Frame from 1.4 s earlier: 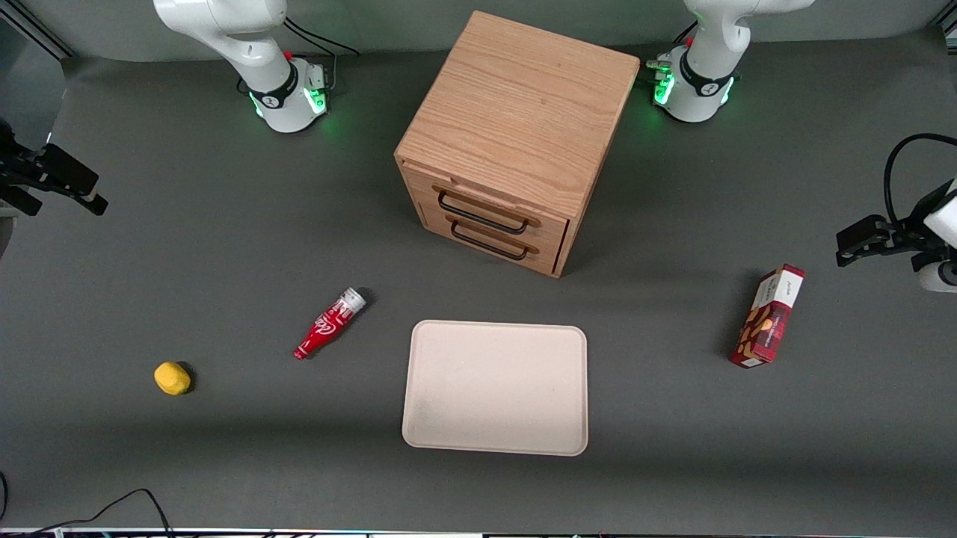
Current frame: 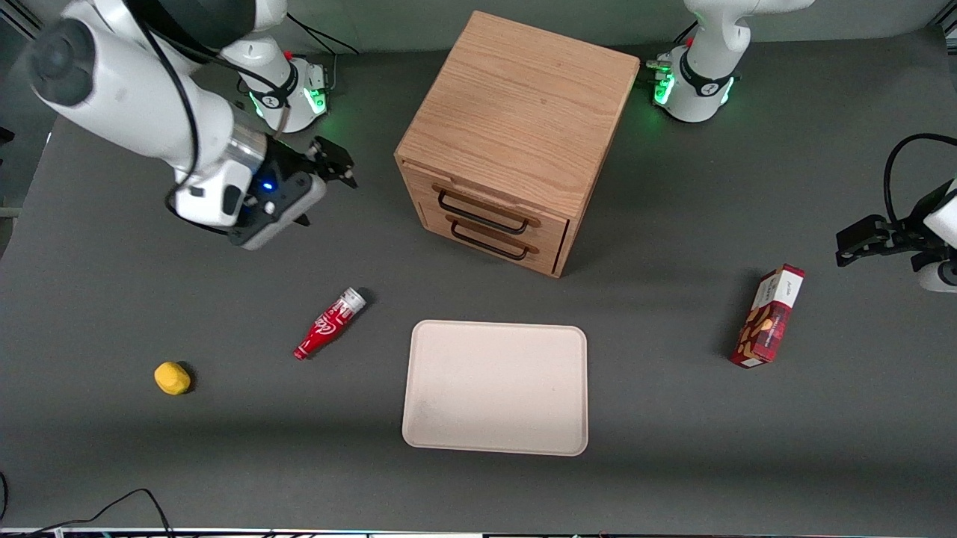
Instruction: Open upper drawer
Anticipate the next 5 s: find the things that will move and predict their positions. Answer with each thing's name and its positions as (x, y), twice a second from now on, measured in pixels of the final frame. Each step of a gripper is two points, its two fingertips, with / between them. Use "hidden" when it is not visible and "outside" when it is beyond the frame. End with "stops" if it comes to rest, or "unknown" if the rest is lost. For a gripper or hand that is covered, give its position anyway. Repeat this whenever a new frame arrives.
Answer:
wooden upper drawer with black handle: (505, 155) (505, 155) (505, 155) (505, 155) (505, 155) (505, 156) (497, 176) (483, 206) (470, 237) (461, 259) (461, 259)
left gripper: (354, 182)/(342, 172) (422, 196)/(411, 189) (446, 203)/(436, 195) (469, 210)/(460, 201) (486, 212)/(477, 203) (484, 214)/(478, 205) (472, 236)/(466, 227) (447, 264)/(441, 254) (422, 292)/(416, 282) (376, 303)/(363, 295) (278, 270)/(245, 271)

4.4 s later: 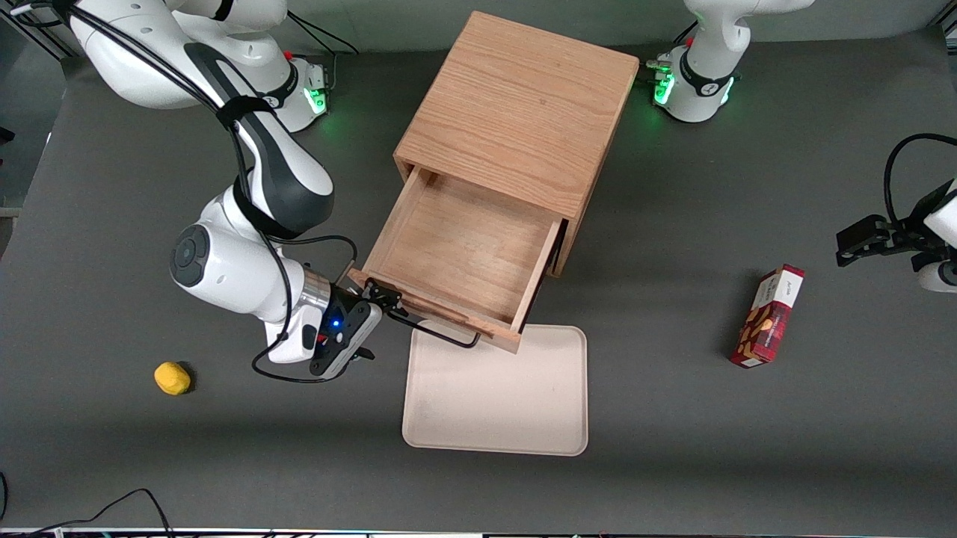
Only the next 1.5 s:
left gripper: (404, 312)/(398, 302) (306, 279)/(279, 278) (208, 247)/(160, 253) (115, 215)/(46, 230)

